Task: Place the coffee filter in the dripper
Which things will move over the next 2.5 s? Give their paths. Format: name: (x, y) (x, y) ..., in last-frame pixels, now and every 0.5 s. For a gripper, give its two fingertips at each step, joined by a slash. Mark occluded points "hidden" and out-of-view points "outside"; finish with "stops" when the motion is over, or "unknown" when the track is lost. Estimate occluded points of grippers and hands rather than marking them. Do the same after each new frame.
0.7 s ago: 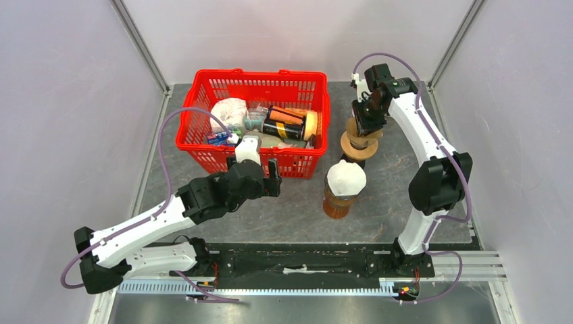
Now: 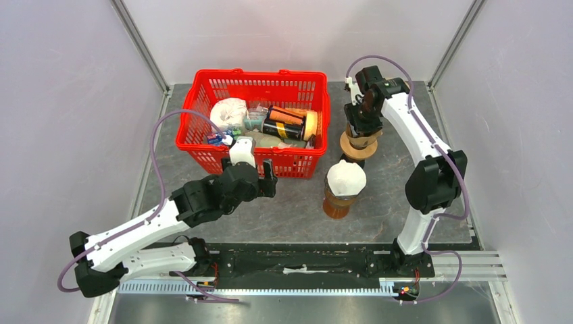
robot's left gripper: (249, 176)/(275, 178) (246, 175)/(272, 177) (244, 176)/(270, 177) (243, 176)/(269, 178) (241, 176)/(267, 177) (231, 177)/(257, 178)
robot's right gripper: (353, 139)/(365, 136) (360, 137)/(365, 136) (357, 144)/(361, 143) (356, 143)/(362, 142) (355, 126)/(370, 123) (383, 112)/(411, 118)

